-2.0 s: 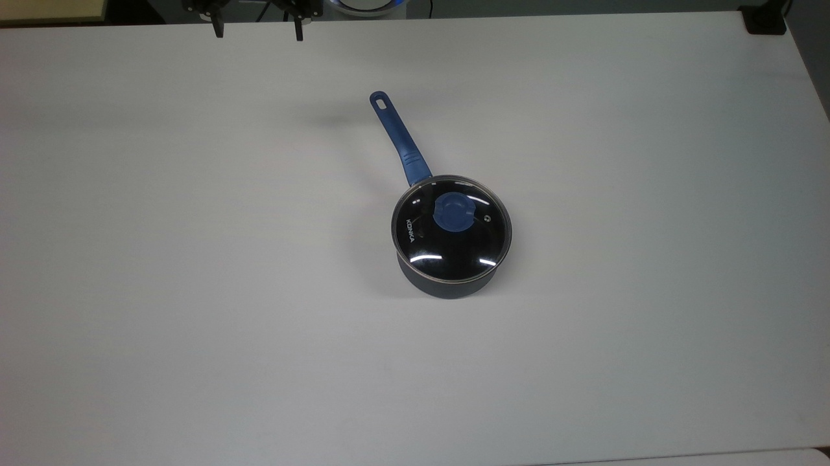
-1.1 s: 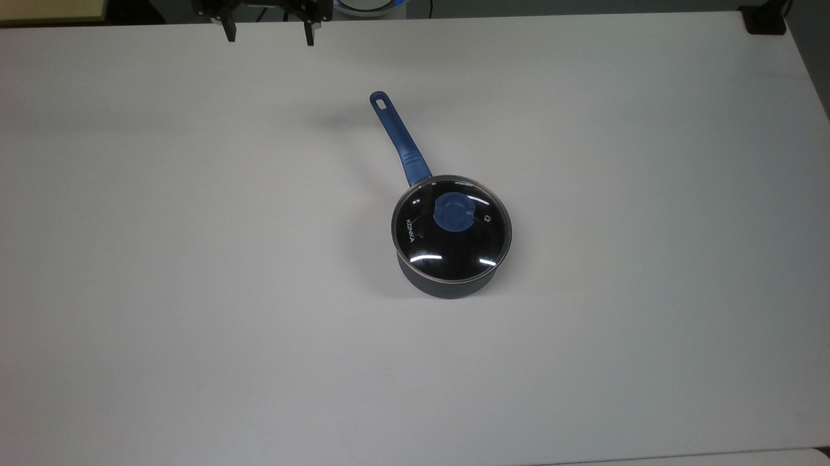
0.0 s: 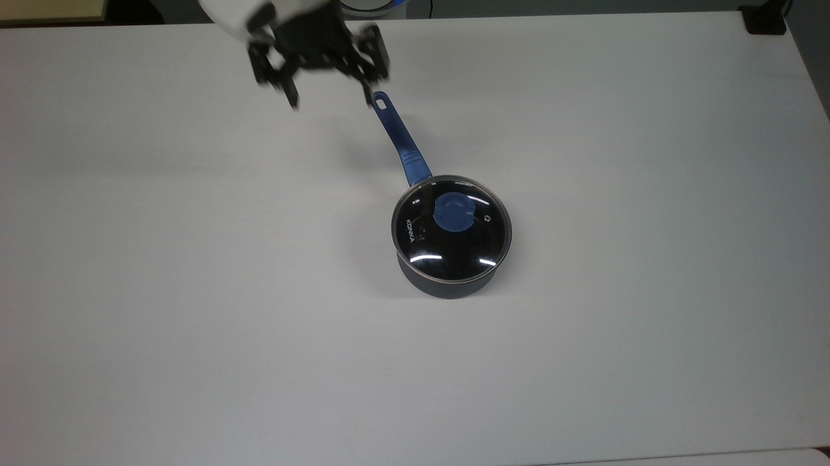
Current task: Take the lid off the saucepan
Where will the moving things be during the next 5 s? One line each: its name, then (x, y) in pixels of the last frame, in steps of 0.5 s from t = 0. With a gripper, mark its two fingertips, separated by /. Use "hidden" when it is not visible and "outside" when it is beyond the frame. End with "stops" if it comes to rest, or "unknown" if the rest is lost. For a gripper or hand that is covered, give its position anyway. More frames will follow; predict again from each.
gripper: (297, 99)/(365, 97) (355, 148)/(422, 141) (413, 179)/(476, 177) (434, 210)/(496, 211) (428, 222)/(490, 224) (421, 225)/(482, 227) (418, 213)/(477, 213) (417, 212)/(476, 211) (417, 212)/(476, 212) (421, 216)/(479, 215) (423, 217)/(477, 216)

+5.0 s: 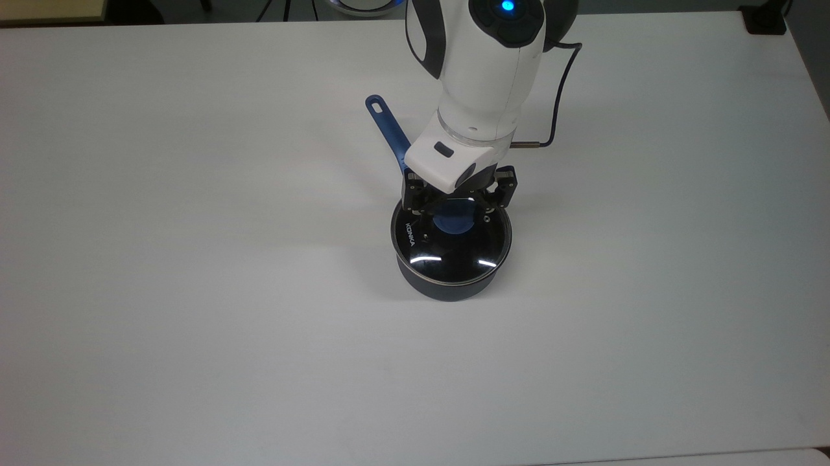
glass lid with blue knob: (451, 232) (451, 230) (447, 225) (444, 218) (442, 211) (438, 208) (432, 214) stops
gripper: (423, 217)/(476, 216) (430, 219)/(470, 218) (425, 213)/(466, 213) (421, 203)/(462, 203) (420, 199)/(461, 199) (419, 186)/(460, 186) (420, 183)/(461, 184) (422, 182)/(465, 182) (417, 183)/(463, 182) (409, 186)/(455, 184) (399, 195)/(444, 192)

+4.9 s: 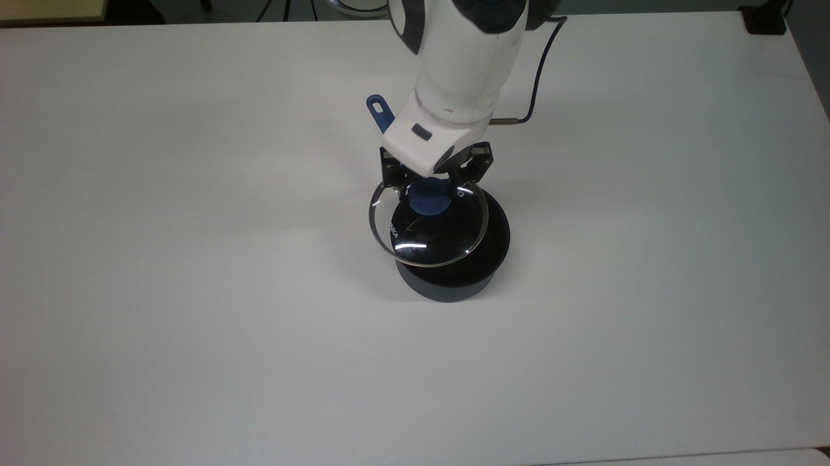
glass lid with blue knob: (429, 216) (423, 219) (423, 220) (428, 220) (434, 217) (439, 204) (459, 181) (471, 157) (475, 143) (481, 132) (483, 126)
gripper: (403, 192)/(448, 189) (396, 197)/(440, 194) (399, 197)/(438, 195) (405, 197)/(443, 194) (409, 196)/(448, 193) (412, 188)/(452, 185) (431, 168)/(471, 164) (446, 130)/(483, 125) (458, 123)/(493, 117) (463, 109)/(497, 102) (464, 107)/(496, 99)

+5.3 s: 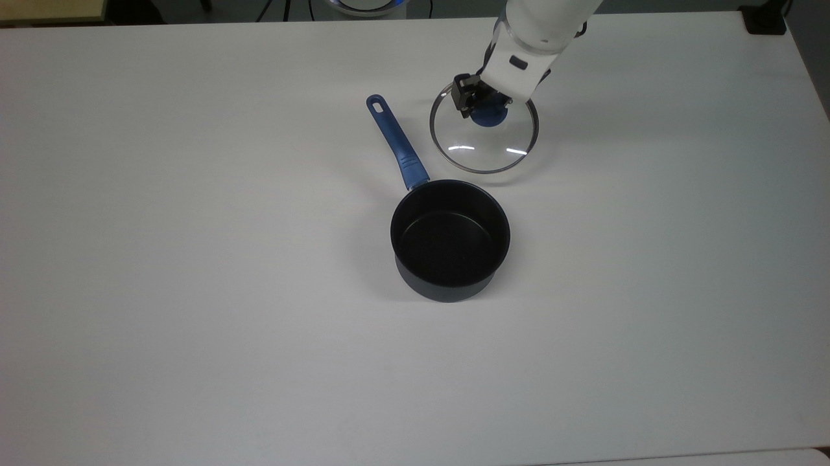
glass lid with blue knob: (484, 126) (488, 137) (490, 137) (490, 141) (490, 142) (490, 148) stops
gripper: (468, 108)/(499, 100) (472, 123)/(503, 114) (475, 124)/(505, 115) (475, 127)/(504, 118) (474, 127)/(504, 119) (475, 130)/(503, 121) (471, 137)/(512, 125) (467, 135)/(515, 125) (439, 108)/(495, 103) (390, 91)/(451, 90) (344, 64)/(409, 66)

